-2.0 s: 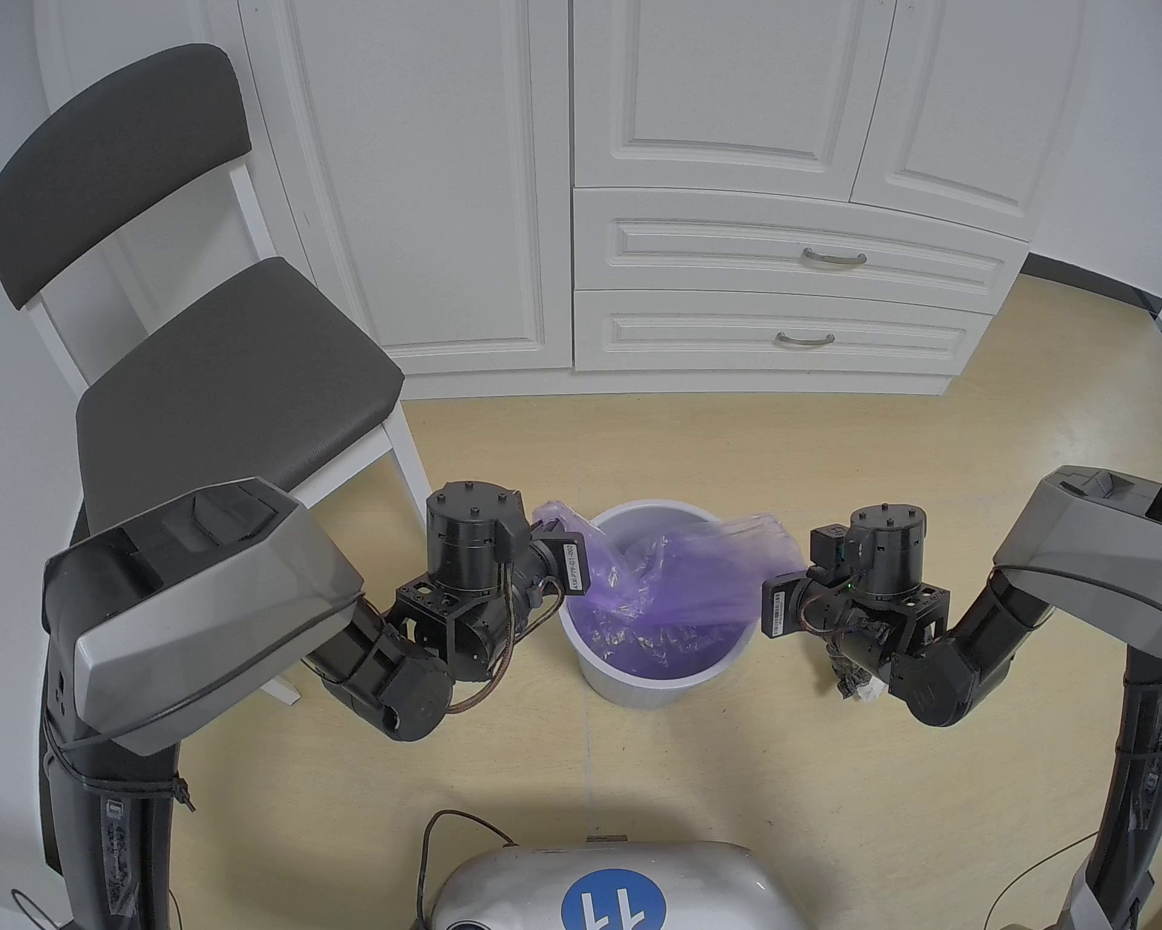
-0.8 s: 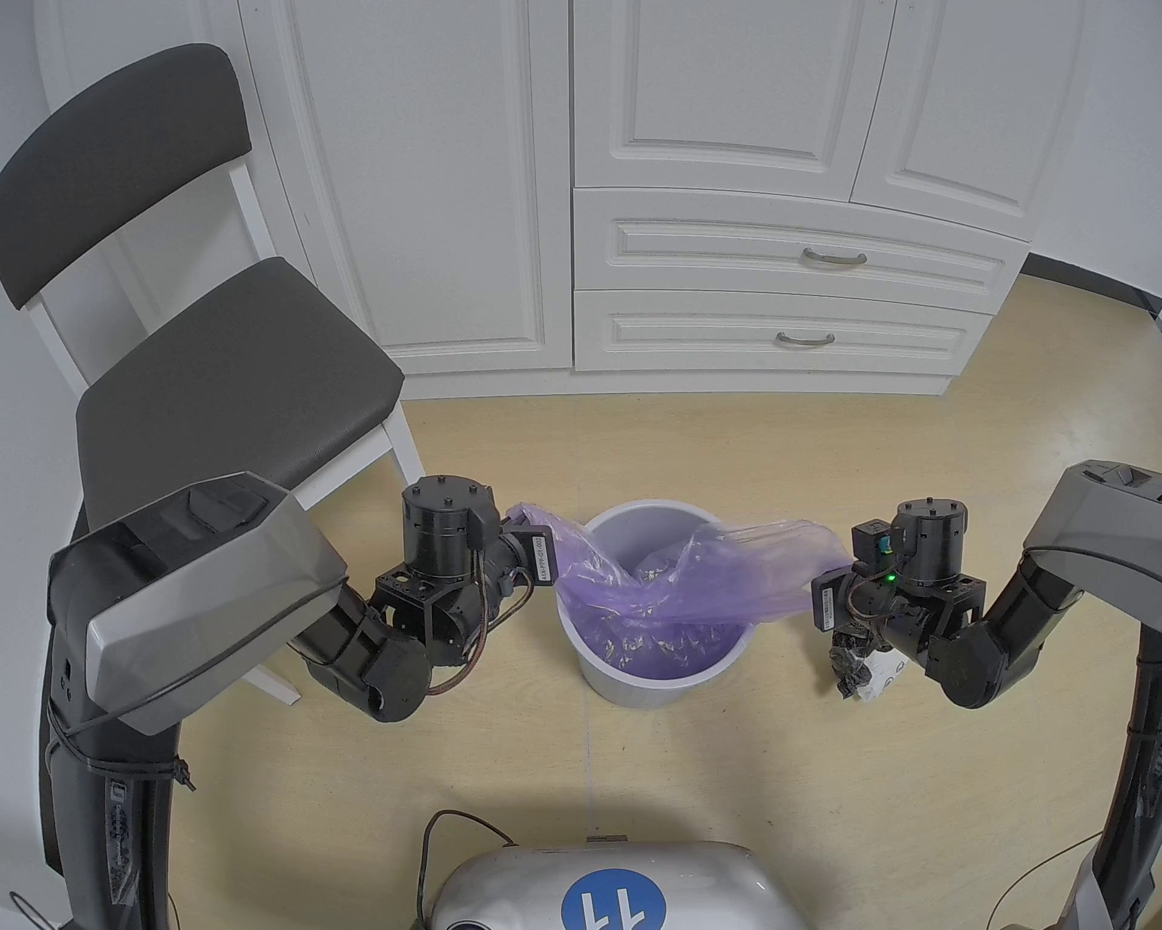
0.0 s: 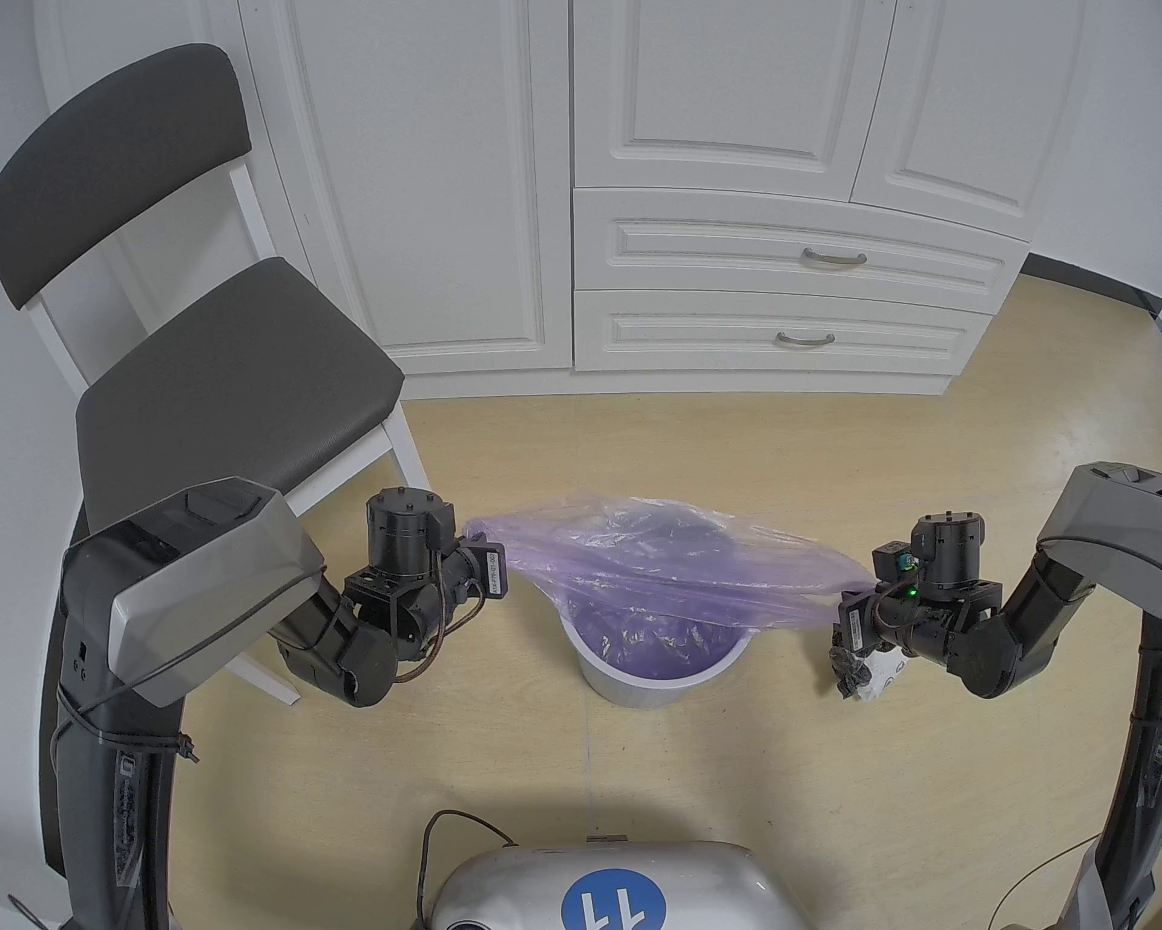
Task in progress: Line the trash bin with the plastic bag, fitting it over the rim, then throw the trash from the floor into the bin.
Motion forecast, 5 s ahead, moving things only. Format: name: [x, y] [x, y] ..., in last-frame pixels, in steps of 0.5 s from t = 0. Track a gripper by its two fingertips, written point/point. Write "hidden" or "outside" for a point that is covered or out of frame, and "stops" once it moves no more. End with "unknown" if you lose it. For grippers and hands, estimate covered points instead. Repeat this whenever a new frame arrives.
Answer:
purple plastic bag: [666, 578] [670, 608] [665, 633] [660, 645] [653, 636] stops
robot's left gripper: [476, 542]/[481, 542] [476, 588]/[480, 589] [470, 633]/[474, 635] [488, 638]/[492, 639] [483, 589]/[488, 589] [486, 591]/[491, 591] [488, 587]/[492, 587] stops
robot's right gripper: [847, 595]/[851, 593] [849, 642]/[852, 639] [848, 675]/[851, 673] [807, 672]/[811, 670] [782, 654]/[785, 653] [780, 658]/[784, 657] [777, 648]/[781, 647] [775, 651]/[779, 650] [776, 651]/[779, 651] [755, 666]/[816, 646] [762, 658]/[826, 634]

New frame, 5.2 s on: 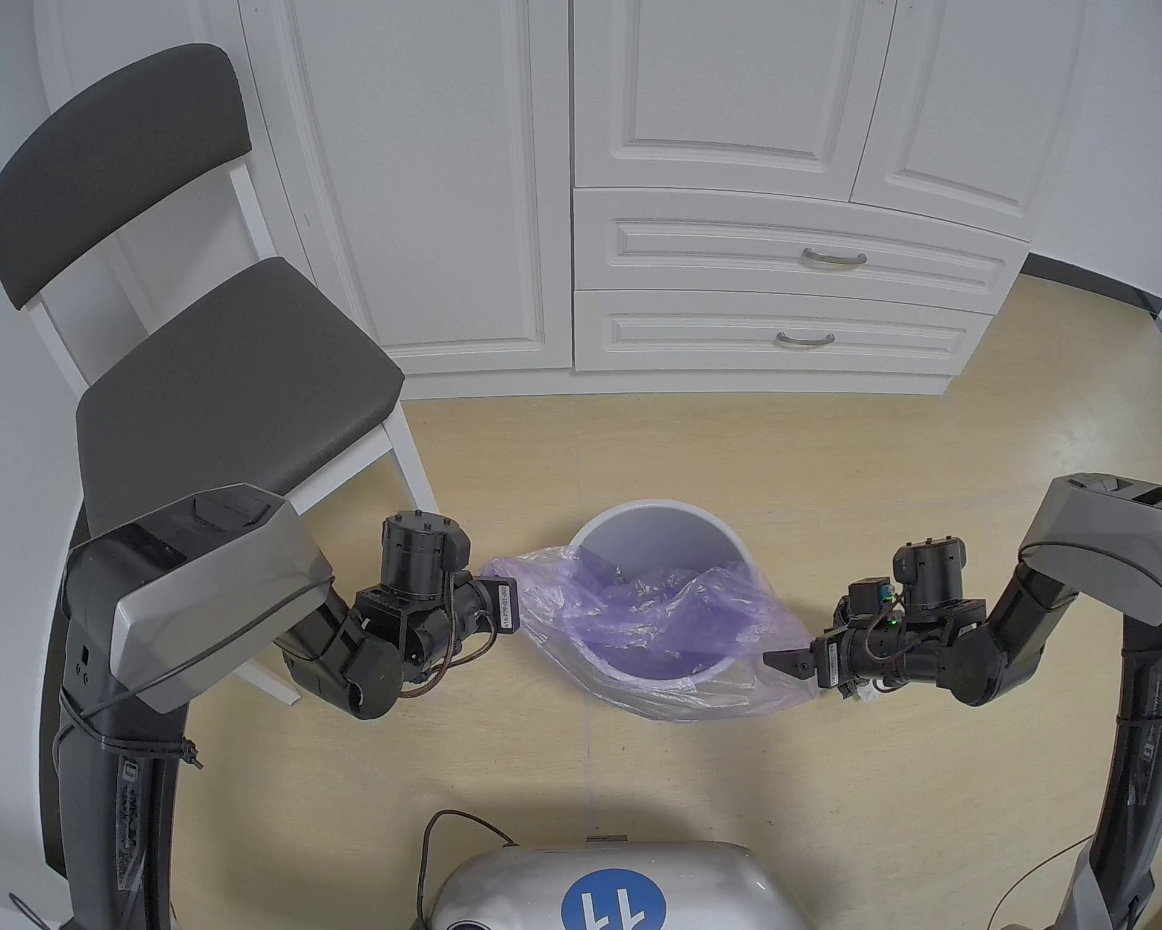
robot's left gripper: [495, 585]/[499, 585] [493, 583]/[498, 583] [489, 588]/[494, 588] [489, 593]/[494, 594] [445, 591]/[526, 604] [439, 595]/[524, 613] [442, 584]/[530, 602] [442, 579]/[532, 597] stops
robot's right gripper: [769, 657]/[828, 634] [783, 644]/[840, 620] [757, 636]/[826, 604] [751, 637]/[822, 602] [751, 636]/[822, 601] [751, 636]/[825, 601] [744, 636]/[820, 594] [729, 635]/[805, 579] [762, 677]/[826, 616] [776, 656]/[841, 599] [751, 624]/[823, 578]

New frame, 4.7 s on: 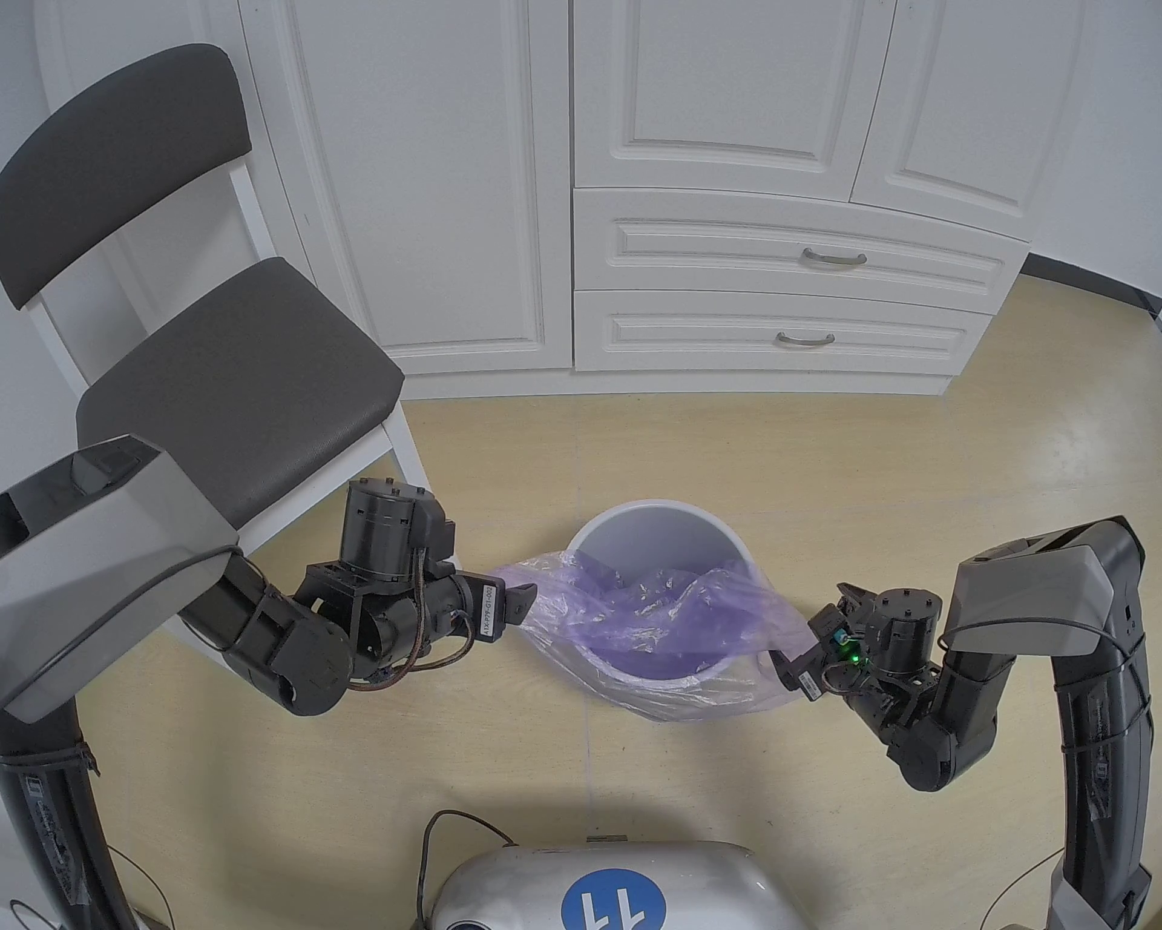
purple plastic bag: [655, 634] [654, 628] [654, 628] [654, 610] [651, 595] [649, 583] [655, 585] stops
robot's left gripper: [441, 576]/[530, 594] [441, 575]/[530, 593] [441, 570]/[530, 588] [441, 545]/[532, 560] [431, 496]/[524, 501] [467, 509]/[562, 518] [482, 526]/[578, 539] [496, 539]/[593, 554] [507, 546]/[606, 563] [515, 557]/[614, 575] [533, 581]/[629, 599]
robot's right gripper: [774, 644]/[839, 589] [723, 625]/[798, 581] [753, 597]/[757, 595] [745, 538]/[749, 536] [734, 460]/[738, 460] [712, 473]/[782, 477] [727, 501]/[804, 494] [750, 524]/[829, 500] [757, 536]/[837, 504] [757, 545]/[837, 507] [764, 565]/[842, 524]

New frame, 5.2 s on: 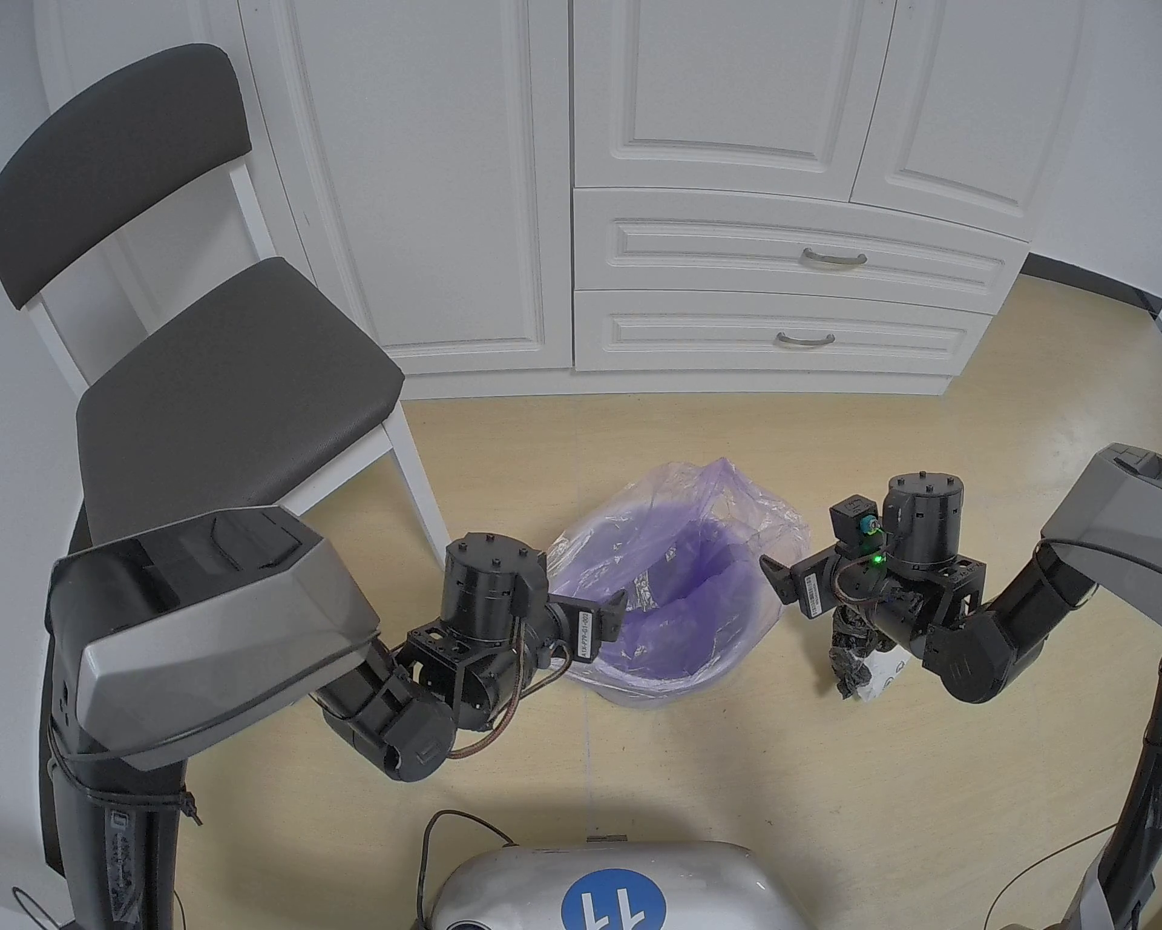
robot's left gripper: [529, 583]/[621, 599] [476, 554]/[561, 552] [485, 545]/[571, 539] [508, 596]/[594, 600] [476, 566]/[560, 563] [458, 531]/[536, 513] [451, 531]/[528, 511] [487, 574]/[571, 572] [462, 549]/[539, 536] [444, 538]/[514, 510] [443, 557]/[513, 533]
robot's right gripper: [767, 559]/[845, 519] [775, 548]/[852, 512] [777, 553]/[854, 521] [767, 553]/[843, 525] [766, 547]/[841, 523] [770, 530]/[843, 515] [769, 519]/[839, 515] [769, 541]/[839, 534] [765, 533]/[835, 527] [764, 519]/[831, 523] [772, 548]/[836, 553]

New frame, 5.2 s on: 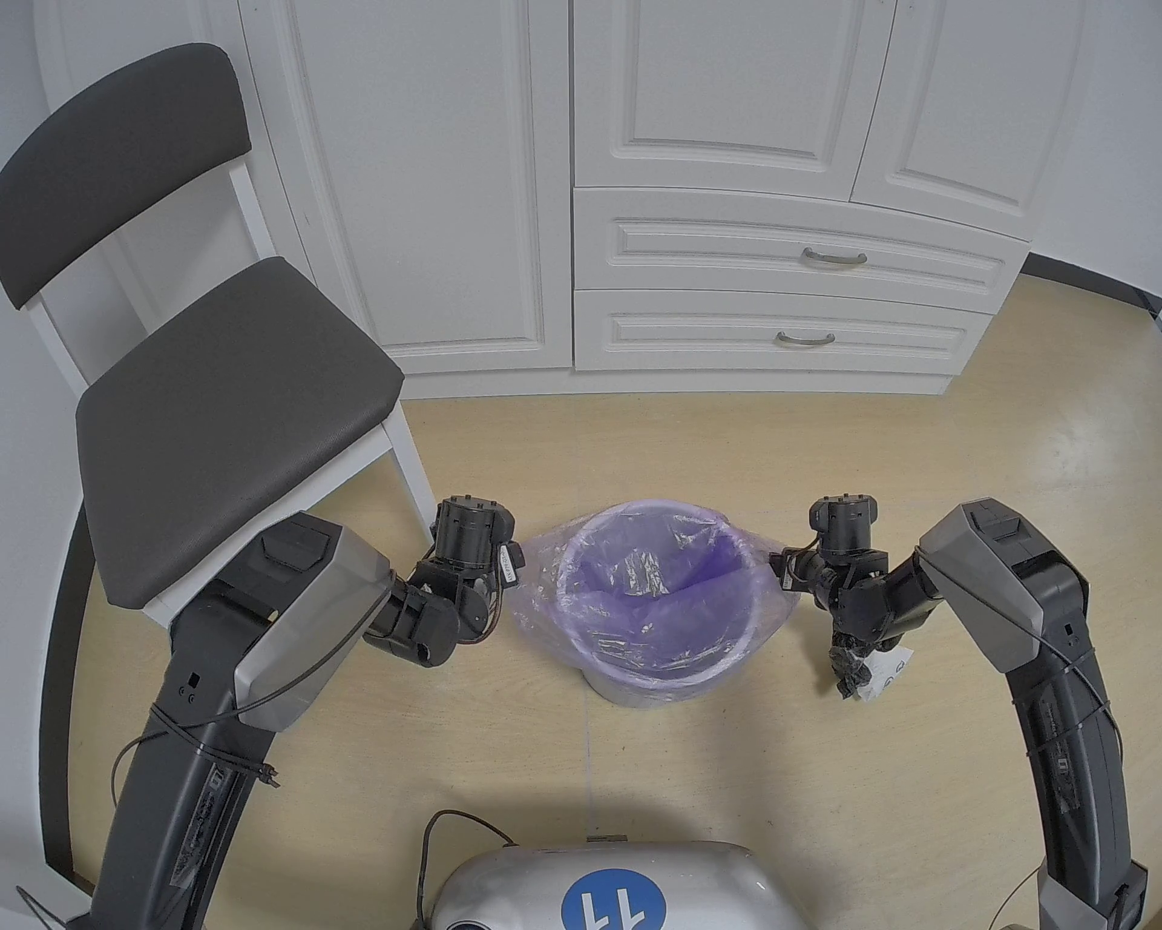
robot's left gripper: [435, 570]/[507, 549] [434, 563]/[511, 545] [432, 558]/[514, 548] [437, 541]/[523, 539] [437, 544]/[523, 543] [441, 543]/[526, 542] [443, 547]/[528, 546] [444, 551]/[529, 550] [446, 553]/[531, 553] stops
robot's right gripper: [776, 556]/[841, 560] [790, 545]/[858, 549] [801, 544]/[872, 541] [805, 553]/[876, 545] [792, 603]/[860, 588] [776, 637]/[842, 620] [773, 646]/[839, 629] [775, 652]/[841, 635] [787, 636]/[854, 618] [781, 610]/[849, 596] [761, 624]/[826, 621]

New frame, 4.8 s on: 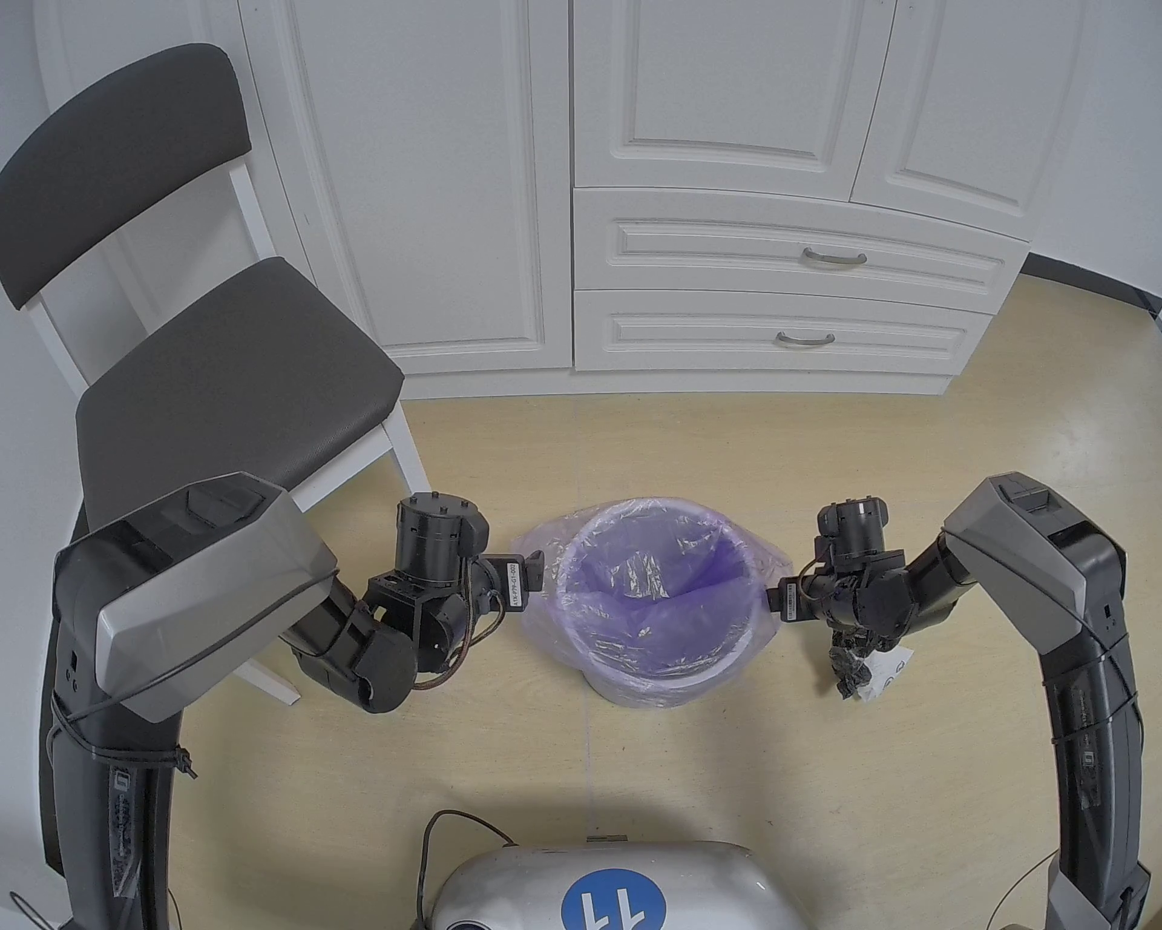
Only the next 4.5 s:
robot's left gripper: [452, 560]/[537, 560] [451, 560]/[535, 559] [459, 550]/[543, 549] [465, 570]/[545, 564] [461, 560]/[538, 549] [467, 572]/[541, 561] [468, 595]/[541, 587] stops
robot's right gripper: [765, 597]/[831, 589] [755, 627]/[819, 628] [782, 648]/[844, 635] [826, 601]/[888, 598] [841, 572]/[904, 573] [846, 568]/[908, 572] [837, 581]/[896, 589] [806, 578]/[868, 593] [741, 578]/[813, 595] [709, 639]/[784, 650]

